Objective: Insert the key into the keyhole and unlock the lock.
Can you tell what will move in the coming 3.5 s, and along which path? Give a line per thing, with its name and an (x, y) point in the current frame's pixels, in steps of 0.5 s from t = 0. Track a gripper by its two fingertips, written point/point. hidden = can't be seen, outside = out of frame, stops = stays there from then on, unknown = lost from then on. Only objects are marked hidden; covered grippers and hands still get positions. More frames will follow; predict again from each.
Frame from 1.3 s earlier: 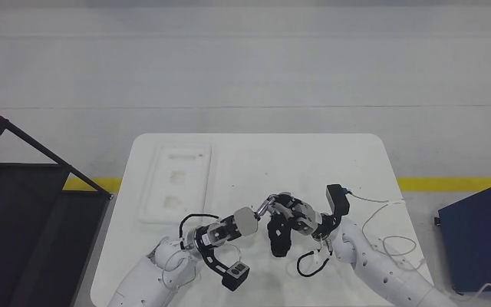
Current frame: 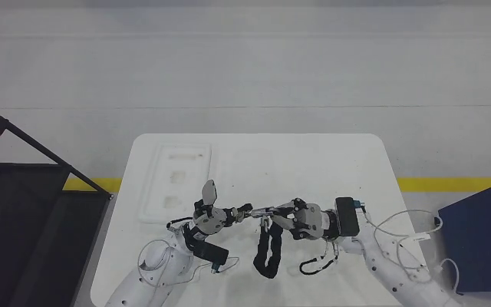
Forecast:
black fabric-covered chain lock: (268, 246) (270, 229) (273, 213) (275, 203) stops
small silver key: (248, 215) (262, 192) (276, 168) (285, 154) hidden hidden hidden (290, 164)
robot's left gripper: (212, 183)/(253, 207) (206, 183)/(248, 208) (202, 182)/(244, 206) (191, 181)/(236, 203) (140, 169)/(196, 187) (132, 168)/(189, 184) stops
robot's right gripper: (270, 213)/(270, 212) (284, 185)/(284, 184) (274, 173)/(275, 172) (306, 152)/(306, 151) (305, 167)/(306, 167) (298, 169)/(298, 168) (291, 184)/(301, 163) (283, 193)/(302, 153)

